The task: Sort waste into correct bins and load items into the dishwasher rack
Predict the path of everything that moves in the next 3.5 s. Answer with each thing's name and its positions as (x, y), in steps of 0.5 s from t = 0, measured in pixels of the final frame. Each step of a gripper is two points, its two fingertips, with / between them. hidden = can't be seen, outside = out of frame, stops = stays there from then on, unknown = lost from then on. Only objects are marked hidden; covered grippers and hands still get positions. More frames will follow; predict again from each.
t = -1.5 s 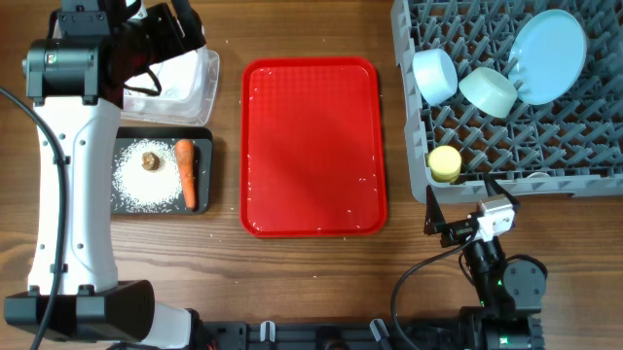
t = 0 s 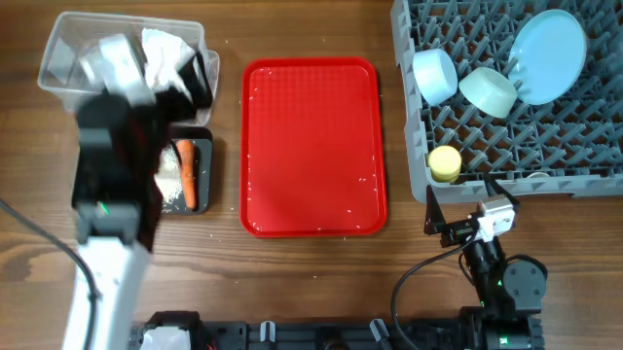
robot's left gripper: (147, 73)/(200, 63) (164, 169)/(211, 163) (157, 182)/(205, 177) (159, 187)/(208, 183) stops

